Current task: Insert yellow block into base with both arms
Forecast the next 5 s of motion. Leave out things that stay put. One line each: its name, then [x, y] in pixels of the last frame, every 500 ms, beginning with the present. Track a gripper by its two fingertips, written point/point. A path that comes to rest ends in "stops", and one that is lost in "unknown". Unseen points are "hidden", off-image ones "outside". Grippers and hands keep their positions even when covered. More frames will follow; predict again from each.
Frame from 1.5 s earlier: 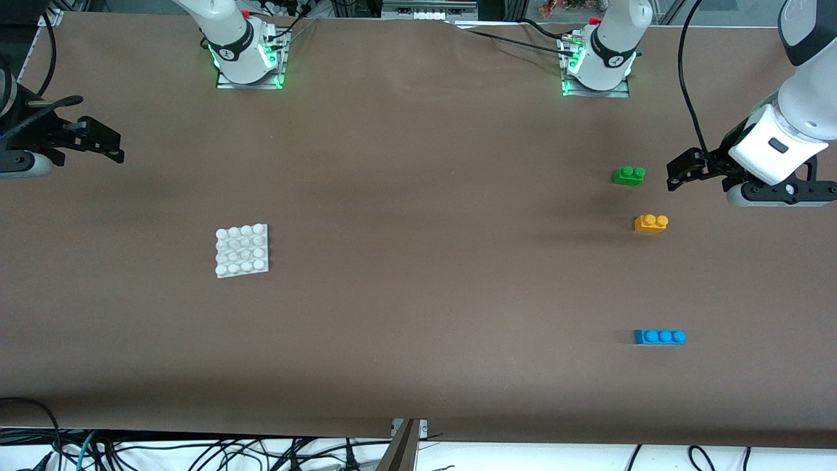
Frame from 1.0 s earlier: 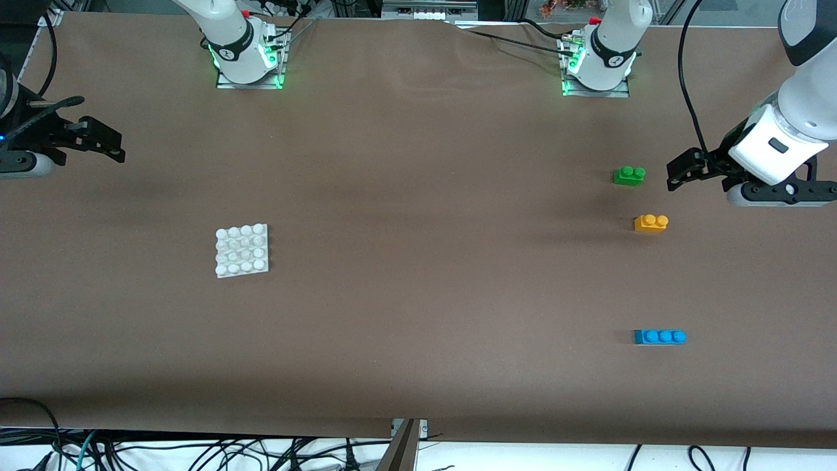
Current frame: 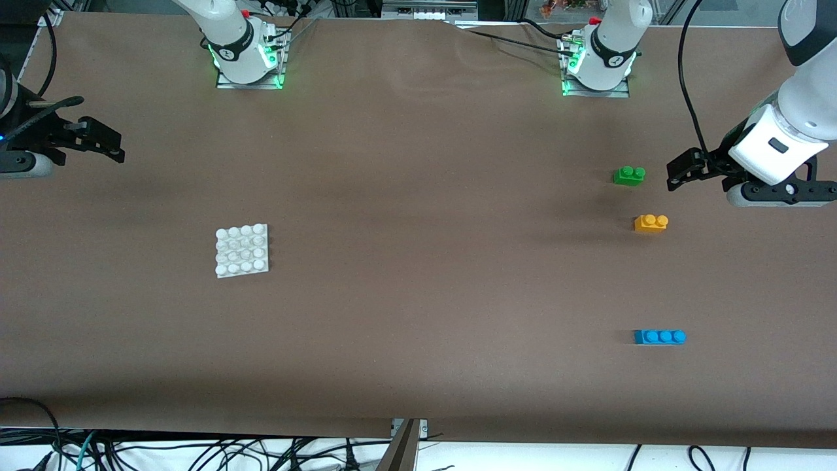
robot's right gripper: [67, 160]/[120, 158] [66, 160]/[119, 158] [65, 160]/[119, 158] [65, 160]/[119, 158] [65, 160]/[119, 158] [66, 161]/[120, 159] [74, 169]/[126, 167] [130, 224]/[174, 221] [183, 249]/[219, 248] [200, 251]/[233, 253] [203, 251]/[235, 253]

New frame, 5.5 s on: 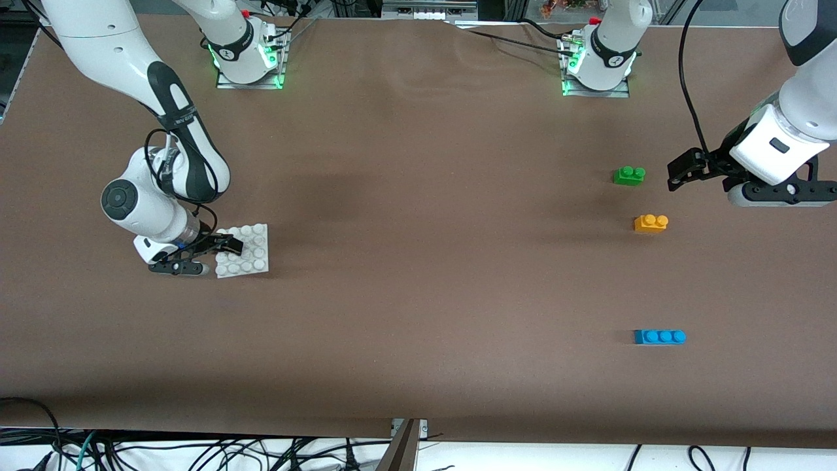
white studded base: [242, 250] [241, 250] [240, 251] [241, 252] [246, 254] [261, 255] [287, 256] [320, 258] [357, 255] [387, 250] [414, 244]
robot's right gripper: [206, 250]/[238, 252] [214, 251]/[238, 253] [215, 252]/[236, 253] [215, 252]/[236, 253] [222, 257]/[243, 258] [234, 260]/[254, 261] [263, 260]/[280, 261] [296, 261]/[313, 263] [334, 257]/[351, 259] [362, 253]/[380, 253] [390, 247]/[408, 247]

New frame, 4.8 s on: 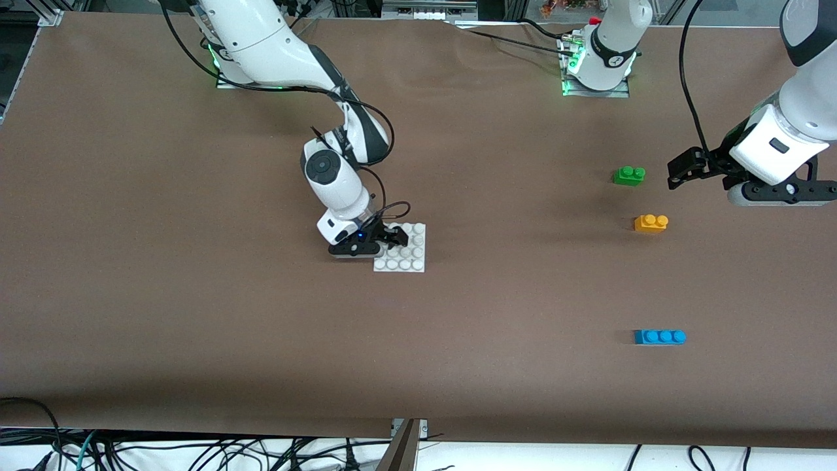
white studded base: [400, 247] [428, 240] [454, 233] stops
robot's left gripper: [671, 182]/[721, 182] [671, 182]/[721, 182] [671, 182]/[721, 182] [671, 182]/[721, 182] [672, 182]/[722, 182] [673, 182]/[723, 182] [673, 182]/[723, 182] [672, 179]/[722, 178] [669, 181]/[718, 180] [681, 219]/[725, 215] [652, 225]/[691, 224]
robot's right gripper: [375, 250]/[393, 250] [404, 244]/[421, 243] [430, 236]/[448, 236] [429, 242]/[448, 242] [397, 248]/[433, 251] [287, 241]/[328, 245] [140, 182]/[184, 184] [106, 156]/[152, 158] [93, 158]/[143, 158] stops

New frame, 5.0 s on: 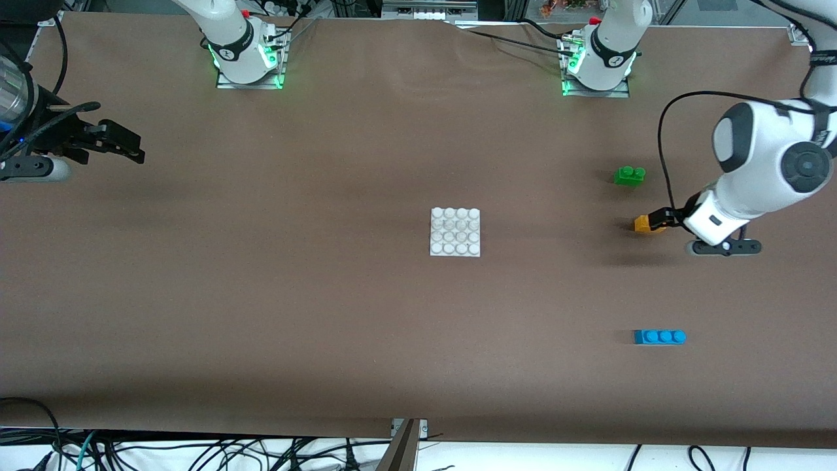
yellow block: [650, 224] [650, 224] [650, 224] [649, 224] [646, 224] [645, 227] [629, 226] [576, 224] [508, 223] [468, 222] [458, 224]
robot's left gripper: [653, 225]/[692, 224] [640, 219]/[677, 220] [648, 223]/[683, 224] [637, 222]/[672, 224] [630, 222]/[663, 224] [634, 225]/[658, 227] [628, 222]/[654, 225] [548, 217]/[575, 219] [475, 219]/[500, 220] [450, 224]/[475, 226] [446, 223]/[470, 224]

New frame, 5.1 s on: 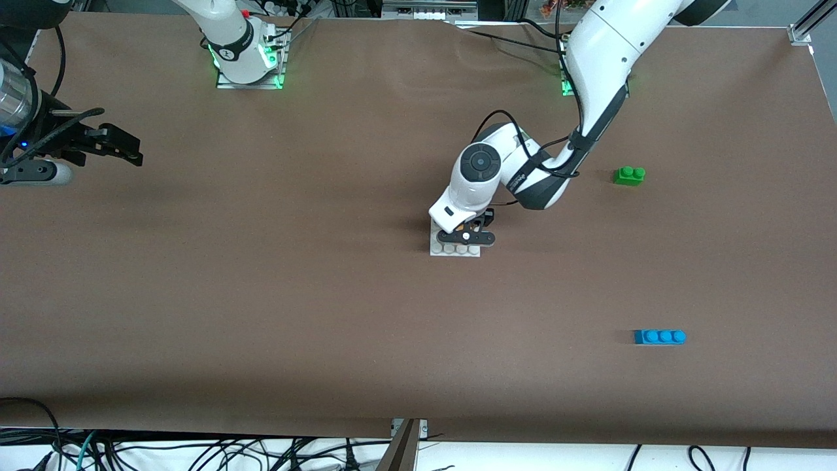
robot's left gripper: [446, 223]/[470, 224] [445, 223]/[469, 224] [441, 220]/[465, 221] [436, 221]/[468, 221] [468, 229]/[506, 230] [541, 237]/[584, 236] [605, 222]/[653, 221] [637, 193]/[688, 192] [653, 170]/[702, 169] stops

